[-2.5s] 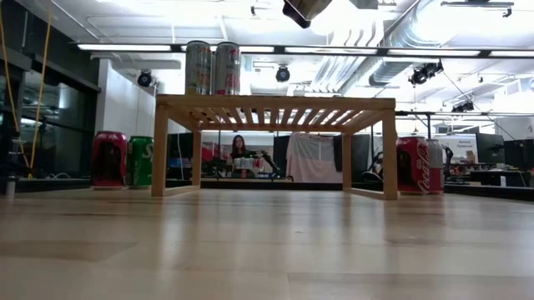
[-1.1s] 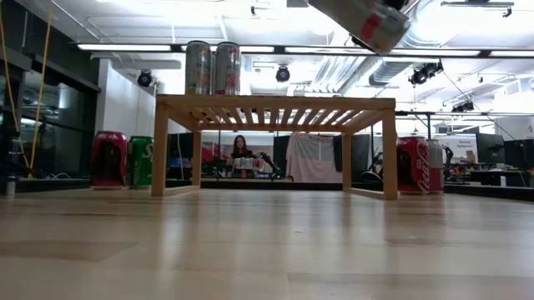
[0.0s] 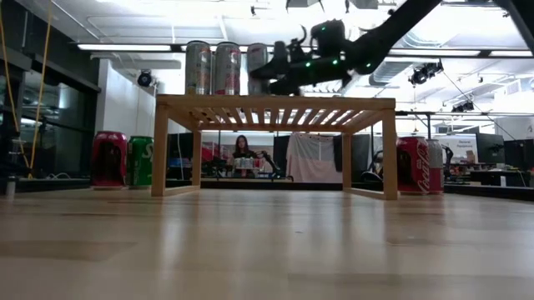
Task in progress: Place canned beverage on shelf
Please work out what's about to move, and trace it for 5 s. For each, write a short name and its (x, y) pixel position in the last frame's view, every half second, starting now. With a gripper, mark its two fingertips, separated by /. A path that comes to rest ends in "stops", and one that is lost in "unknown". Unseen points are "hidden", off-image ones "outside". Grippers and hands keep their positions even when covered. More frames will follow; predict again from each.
slim silver can: (258, 70) (249, 73) (248, 76) stops
robot's right gripper: (252, 74)/(258, 85) (244, 78)/(250, 89) (244, 79)/(251, 90) (244, 87)/(252, 98) (244, 87)/(252, 99) (244, 88)/(252, 100) (242, 90)/(252, 104) (252, 85)/(262, 99) (278, 69)/(287, 84) (275, 35)/(282, 53) (272, 65)/(273, 66)

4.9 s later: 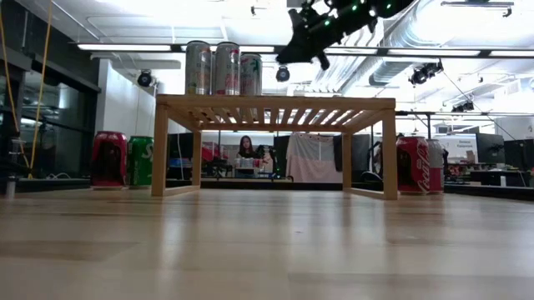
slim silver can: (250, 78) (250, 78) (250, 78) (247, 78) (244, 78) (242, 78) stops
robot's right gripper: (277, 60)/(278, 61) (269, 81)/(269, 81) (265, 83)/(265, 83) (258, 87)/(258, 87) (256, 87)/(256, 87) (261, 99)/(261, 99) (259, 98)/(259, 98) (254, 104)/(254, 104) (252, 106)/(252, 106) (251, 105)/(251, 105) (291, 94)/(291, 94)

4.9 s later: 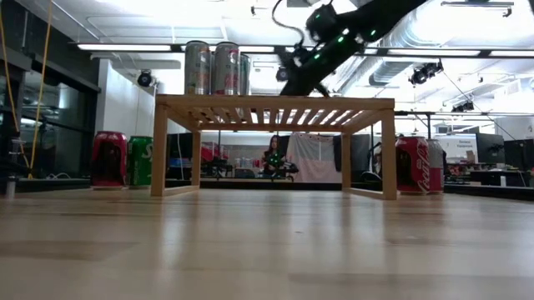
robot's right gripper: (279, 99)/(279, 99) (332, 55)/(332, 55) outside outside outside outside outside outside outside stops

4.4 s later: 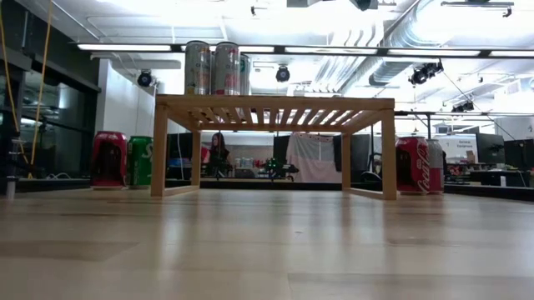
red Coca-Cola can: hidden hidden hidden (233, 1) hidden hidden (296, 0) (296, 0) hidden hidden hidden

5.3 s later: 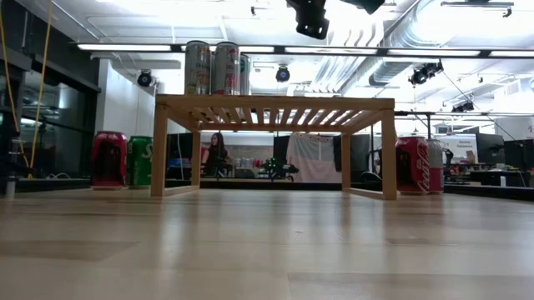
robot's right gripper: outside outside outside outside/(307, 19) outside/(278, 26) outside outside outside outside stops

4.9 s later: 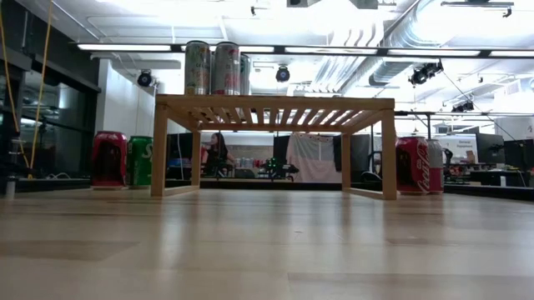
red Coca-Cola can: hidden hidden (250, 30) (262, 48) (265, 51) (265, 50) (281, 50) (268, 54) (262, 75) (261, 81) (262, 82)
robot's left gripper: outside outside (252, 40)/(266, 27) (272, 50)/(287, 42) (270, 53)/(285, 45) (271, 52)/(286, 45) (258, 45)/(275, 30) outside outside outside outside
robot's right gripper: outside outside outside/(282, 17) (271, 13)/(293, 43) (261, 22)/(284, 55) (256, 27)/(276, 56) (272, 32)/(290, 54) (260, 28)/(278, 42) (252, 72)/(270, 82) (249, 71)/(269, 82) (245, 65)/(269, 78)

